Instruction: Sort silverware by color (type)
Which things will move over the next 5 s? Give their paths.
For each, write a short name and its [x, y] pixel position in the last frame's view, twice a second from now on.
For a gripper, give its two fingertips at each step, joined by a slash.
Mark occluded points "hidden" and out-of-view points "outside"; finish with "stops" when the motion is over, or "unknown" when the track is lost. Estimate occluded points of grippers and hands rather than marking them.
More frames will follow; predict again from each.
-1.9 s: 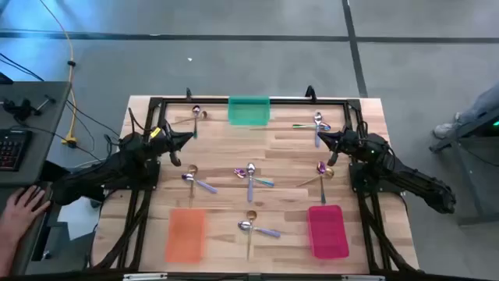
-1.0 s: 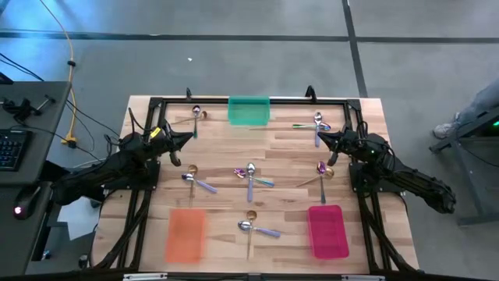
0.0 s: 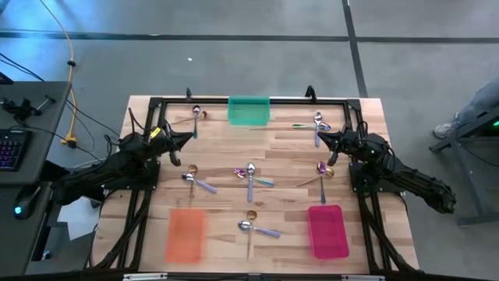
iridescent rainbow spoon: [252, 177] [252, 177] [252, 177] [252, 177] [252, 177] [252, 177] [252, 171] [251, 154] [251, 130] [250, 106] [251, 112]
robot's right gripper: [317, 134]/[317, 134] [323, 127]/[323, 127] [307, 133]/[307, 133] [272, 156]/[272, 156] [253, 176]/[255, 171] [255, 181]/[257, 176] [257, 175]/[257, 175] [253, 145]/[253, 144] [251, 105]/[251, 105] [253, 109]/[253, 109] [253, 111]/[254, 110]

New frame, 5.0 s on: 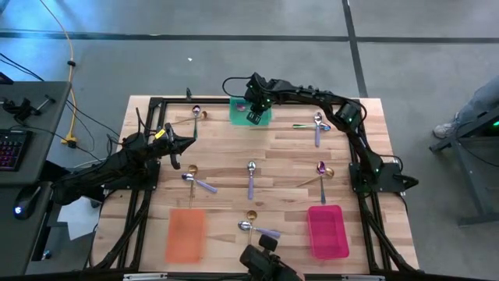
silver spoon with lavender handle: [200, 183] [200, 183] [200, 183] [200, 183] [200, 183] [200, 183] hidden hidden hidden hidden [192, 239]
robot's left gripper: [195, 139]/[195, 139] [196, 148]/[196, 148] [202, 159]/[202, 159] [208, 171]/[208, 171] [203, 178]/[202, 184] [200, 181]/[199, 187] [206, 180]/[205, 181] [194, 204]/[193, 205] [187, 236]/[185, 237] stops
robot's right gripper: [253, 111]/[254, 110] [241, 108]/[241, 108] [248, 121]/[248, 121] [263, 137]/[263, 137] [263, 141]/[263, 141] stops

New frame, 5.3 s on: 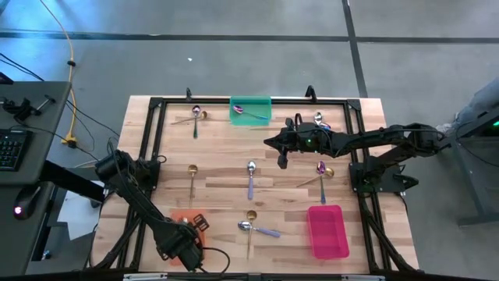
robot's left gripper: [190, 234]/[186, 238] [185, 228]/[185, 228] [196, 217]/[196, 217] [199, 211]/[199, 211] [203, 205]/[203, 205] [210, 195]/[210, 195] [221, 183]/[221, 183] [223, 169]/[223, 169] [223, 155]/[223, 155] [222, 150]/[222, 150] [222, 151]/[222, 151]
robot's right gripper: [264, 142]/[264, 142] [264, 142]/[264, 142] [263, 141]/[263, 141] [263, 141]/[263, 141] [263, 141]/[263, 141] [264, 142]/[264, 142] [264, 142]/[264, 142] [273, 151]/[273, 151] [303, 167]/[305, 164] [313, 180]/[313, 175] [314, 179]/[314, 178]

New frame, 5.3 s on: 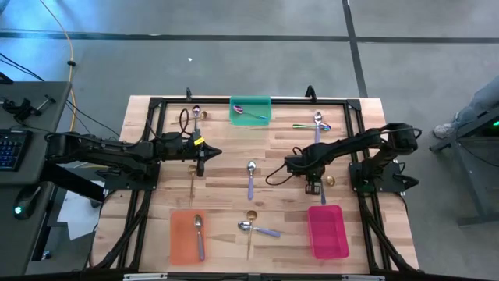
thin gold spoon: [318, 178] [318, 197] [323, 225] [322, 230] [324, 233] stops
robot's right gripper: [312, 179]/[312, 179] [311, 186]/[311, 186] [319, 227]/[319, 227] [321, 226]/[321, 226] [323, 231]/[326, 229] [309, 201]/[309, 201] [303, 146]/[304, 145] [308, 130]/[310, 125] [309, 130]/[311, 126] [310, 129]/[310, 129] [310, 126]/[310, 126]

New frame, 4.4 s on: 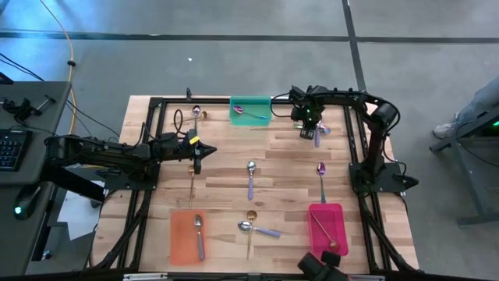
iridescent rainbow spoon: [313, 128] [313, 127] [285, 110] [272, 108] [259, 107] [254, 107] [253, 109] stops
robot's left gripper: [217, 149]/[217, 149] [217, 151]/[217, 151] [217, 151]/[217, 151] [217, 150]/[217, 150] [217, 150]/[217, 150] [217, 150]/[217, 150] [217, 147]/[217, 147] [214, 141]/[214, 141] [209, 136]/[209, 136] [193, 122]/[193, 122] [188, 118]/[189, 122]
robot's right gripper: [309, 129]/[309, 128] [312, 128]/[312, 128] [283, 111]/[283, 111] [255, 106]/[255, 106] [253, 108]/[253, 108] [251, 109]/[252, 107] [245, 99]/[245, 99] [223, 110]/[223, 110] [251, 119]/[251, 119] [276, 128]/[276, 128] [277, 135]/[277, 135]

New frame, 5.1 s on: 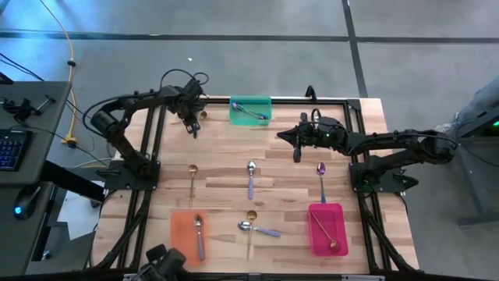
thin gold spoon: [193, 118] [193, 118] [193, 118] [193, 118] [191, 114] [194, 112] [223, 125] [232, 131] [234, 131] [249, 146] [296, 191]
robot's left gripper: [189, 116]/[191, 120] [188, 115]/[190, 118] [185, 115]/[186, 118] [183, 117]/[185, 122] [182, 115]/[182, 115] [190, 117]/[190, 117] [226, 133]/[226, 133] [236, 138]/[236, 139] [238, 138]/[238, 139] [236, 138]/[236, 142] [232, 140]/[232, 144]
robot's right gripper: [277, 135]/[277, 135] [277, 135]/[277, 135] [277, 136]/[277, 136] [277, 137]/[277, 137] [277, 137]/[277, 137] [276, 139]/[276, 139] [255, 142]/[255, 141] [234, 134]/[236, 127] [231, 132]/[231, 131] [245, 147]/[245, 147] [292, 198]/[292, 198]

